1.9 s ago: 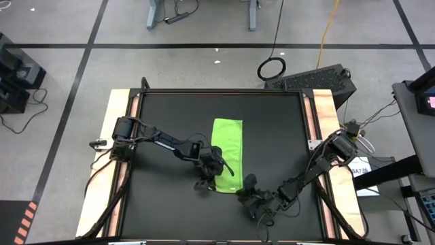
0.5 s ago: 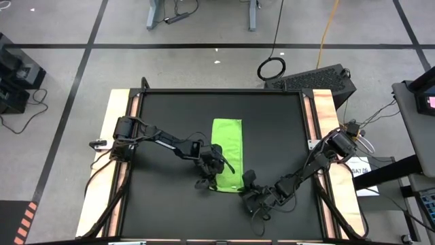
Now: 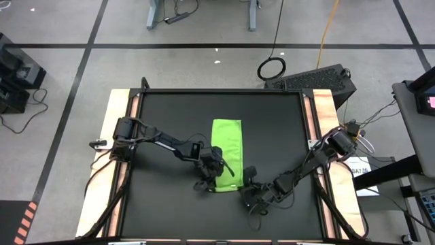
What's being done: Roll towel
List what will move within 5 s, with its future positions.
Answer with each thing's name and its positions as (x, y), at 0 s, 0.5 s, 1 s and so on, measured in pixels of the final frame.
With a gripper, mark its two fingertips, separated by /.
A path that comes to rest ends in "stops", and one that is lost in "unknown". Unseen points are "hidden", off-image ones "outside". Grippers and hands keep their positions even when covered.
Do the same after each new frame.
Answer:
left gripper: (215, 186)/(215, 188) (214, 189)/(213, 192) (216, 194)/(211, 200) (218, 193)/(214, 198) (219, 192)/(218, 195) (216, 192)/(214, 196) (215, 185)/(211, 192) (215, 183)/(209, 190) (215, 184)/(210, 189) (214, 187)/(213, 189) (212, 189)/(210, 195)
right gripper: (238, 188)/(239, 191) (240, 193)/(241, 195) (237, 193)/(239, 196) (238, 193)/(240, 196) (240, 193)/(241, 195) (242, 188)/(244, 198) (240, 192)/(243, 199) (239, 192)/(242, 198) (238, 190)/(240, 196) (236, 187)/(238, 190) (238, 195)/(240, 197)

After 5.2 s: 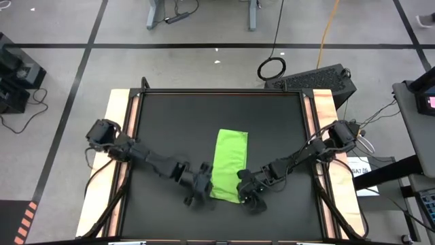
left gripper: (211, 189)/(209, 198) (216, 194)/(210, 200) (218, 192)/(213, 199) (218, 192)/(216, 195) (220, 194)/(218, 196) (220, 191)/(218, 194) (219, 191)/(218, 193) (219, 191)/(217, 193) (217, 193)/(216, 196) (215, 198)/(214, 202) (218, 199)/(213, 204)

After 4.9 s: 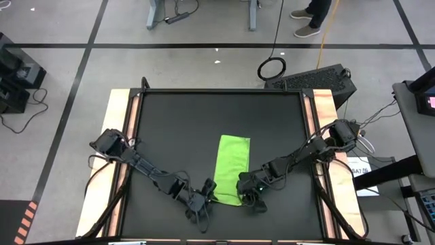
left gripper: (218, 199)/(212, 205) (219, 196)/(215, 202) (219, 195)/(217, 199) (219, 195)/(218, 198) (220, 195)/(218, 198) (220, 195)/(218, 198) (220, 195)/(218, 198) (220, 195)/(218, 198) (220, 195)/(218, 198) (218, 196)/(217, 199) (217, 198)/(215, 201)
right gripper: (241, 201)/(243, 203) (241, 201)/(242, 203) (240, 200)/(242, 204) (240, 193)/(243, 202) (243, 186)/(251, 196) (249, 186)/(259, 197) (249, 187)/(259, 200) (248, 194)/(258, 206) (243, 201)/(245, 210) (242, 201)/(245, 206) (242, 203)/(244, 206)

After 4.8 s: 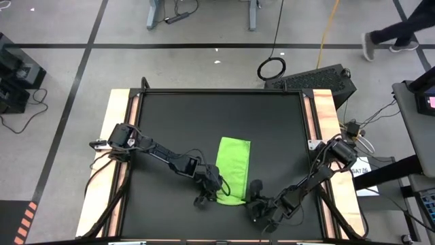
left gripper: (217, 197)/(216, 199) (215, 201)/(214, 203) (220, 202)/(215, 209) (225, 201)/(221, 208) (231, 200)/(227, 207) (234, 200)/(230, 205) (233, 199)/(232, 202) (233, 199)/(232, 202) (233, 199)/(232, 202) (232, 199)/(230, 202) (226, 195)/(224, 202)

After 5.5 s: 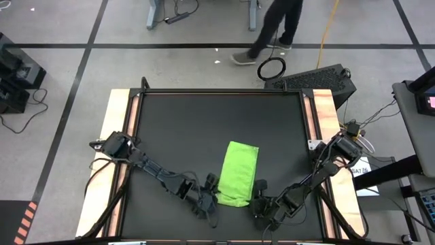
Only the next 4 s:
right gripper: (248, 201)/(249, 205) (248, 201)/(249, 205) (252, 201)/(253, 206) (254, 200)/(256, 210) (241, 208)/(245, 215) (245, 204)/(247, 209) (247, 202)/(248, 205) stops

